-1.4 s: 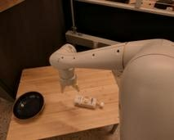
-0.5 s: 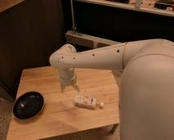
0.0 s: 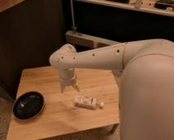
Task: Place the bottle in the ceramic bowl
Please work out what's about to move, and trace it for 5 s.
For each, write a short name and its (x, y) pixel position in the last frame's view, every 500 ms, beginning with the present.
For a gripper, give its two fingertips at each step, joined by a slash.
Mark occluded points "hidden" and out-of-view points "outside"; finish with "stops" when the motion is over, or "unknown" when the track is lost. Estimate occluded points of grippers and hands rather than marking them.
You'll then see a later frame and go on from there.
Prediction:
robot's right gripper: (61, 91)/(78, 89) (61, 91)/(78, 89) (61, 91)/(78, 89) (58, 92)/(75, 87) (59, 98)/(71, 86) (64, 101)/(71, 86) (67, 108)/(74, 92) (80, 120)/(86, 104) (75, 124)/(81, 106) (75, 124)/(76, 104) (93, 131)/(93, 109)

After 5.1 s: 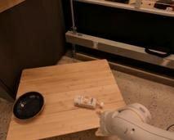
robot's right gripper: (96, 133)/(96, 110) outside/(104, 116) (105, 136)/(104, 114) (107, 116)/(106, 97) (104, 107)/(104, 91) (95, 112)/(96, 96) (85, 114)/(87, 98) (86, 112)/(88, 96) (89, 107)/(90, 92) (88, 108)/(89, 93) (87, 108)/(87, 99)

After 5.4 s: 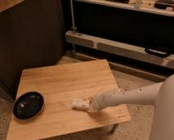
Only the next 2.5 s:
small plastic bottle with white label: (85, 104) (60, 109) (35, 112) (18, 106) (17, 107) (19, 110)
robot's right gripper: (87, 104)/(87, 103) (69, 107)/(69, 106) (41, 109)/(40, 108) (24, 102)/(23, 100) (24, 105)/(22, 101) (28, 114)/(20, 99)

